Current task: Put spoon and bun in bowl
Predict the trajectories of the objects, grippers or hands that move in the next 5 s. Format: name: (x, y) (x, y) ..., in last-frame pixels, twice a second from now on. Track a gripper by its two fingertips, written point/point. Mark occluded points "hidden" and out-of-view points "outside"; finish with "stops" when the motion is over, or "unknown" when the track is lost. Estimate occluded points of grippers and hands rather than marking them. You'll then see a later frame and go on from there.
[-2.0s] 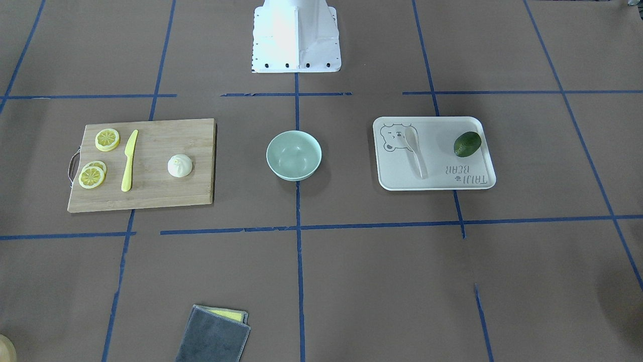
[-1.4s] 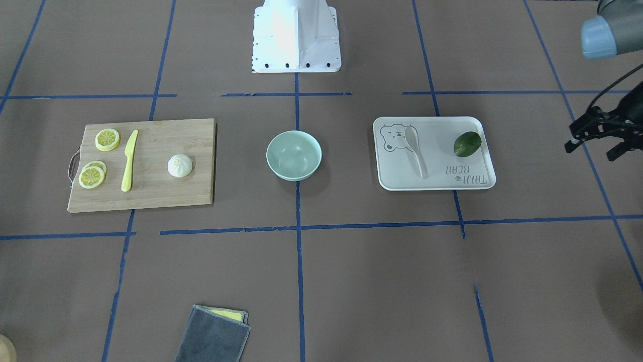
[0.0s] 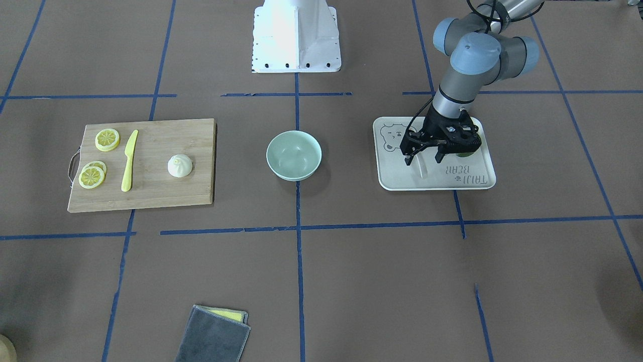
white spoon: (415, 151) (415, 151) (415, 151) (415, 151) (408, 148) (401, 145) (394, 143) (387, 143) (380, 144) (362, 145) (344, 147)
robot's left gripper: (436, 162)/(408, 163) (431, 161)/(406, 163) (426, 161)/(409, 162) (421, 161)/(416, 161) (425, 152)/(418, 152) (416, 155)/(409, 156) (395, 153)/(389, 154) (390, 155)/(384, 156) (389, 155)/(383, 157) (387, 158)/(381, 159) (369, 162)/(363, 163)
robot's right gripper: outside outside outside outside (19, 155)/outside (98, 164)/(61, 165) (165, 164)/(130, 164) (195, 157)/(160, 158) (194, 161)/(161, 162) (194, 167)/(169, 168) (186, 170)/(180, 170)

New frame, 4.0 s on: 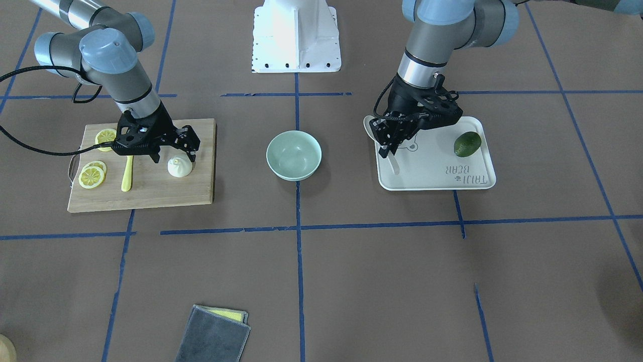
white spoon: (381, 144) (363, 145) (345, 147) (328, 148) (313, 149) (303, 156) (300, 165) stops
white round bun: (180, 166) (180, 166) (181, 166) (181, 166) (181, 163) (185, 161) (205, 158) (240, 153) (255, 156) (270, 159) (284, 161)
robot's left gripper: (389, 155)/(383, 157) (387, 158)/(381, 159) (371, 162)/(365, 164) (333, 159)/(328, 160) (314, 160)/(309, 162) (318, 159)/(302, 163) (346, 157)/(315, 162) (413, 160)/(376, 163) (491, 170)/(450, 173) (554, 175)/(509, 178) (625, 178)/(574, 178)
robot's right gripper: (194, 161)/(161, 161) (194, 167)/(168, 168) (187, 170)/(180, 170) (183, 167)/(178, 167) (182, 164)/(179, 164) (184, 163)/(181, 163) (204, 161)/(201, 161) (252, 155)/(249, 156) (287, 152)/(284, 152) (303, 143)/(281, 146) (309, 138)/(275, 144)

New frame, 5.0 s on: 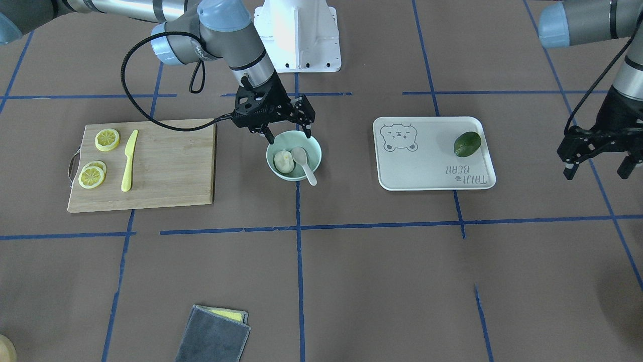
robot's left gripper: (619, 177)/(569, 177) outside/(628, 174) outside outside stops
robot's right gripper: (310, 138)/(276, 144) (281, 141)/(244, 144) (206, 150)/(164, 155) (105, 160)/(60, 168) outside outside outside outside outside stops

